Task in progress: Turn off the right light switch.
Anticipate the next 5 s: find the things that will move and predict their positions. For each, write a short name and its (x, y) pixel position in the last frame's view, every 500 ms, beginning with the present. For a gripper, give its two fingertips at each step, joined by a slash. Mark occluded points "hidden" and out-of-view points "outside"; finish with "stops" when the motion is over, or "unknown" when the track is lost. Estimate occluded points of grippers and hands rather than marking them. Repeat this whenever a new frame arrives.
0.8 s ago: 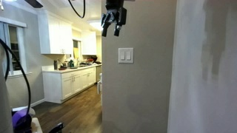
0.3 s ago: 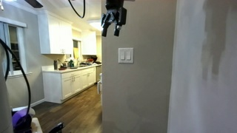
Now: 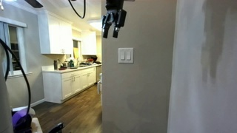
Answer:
gripper: (115, 37)/(106, 38) (129, 42)/(125, 43) (136, 52)/(136, 52) (133, 54)/(133, 54) (132, 55)/(132, 55) (133, 56)/(133, 56) (129, 59)/(129, 59) (129, 59)/(129, 59) (129, 57)/(129, 57) (127, 60)/(127, 60) (128, 60)/(128, 60)

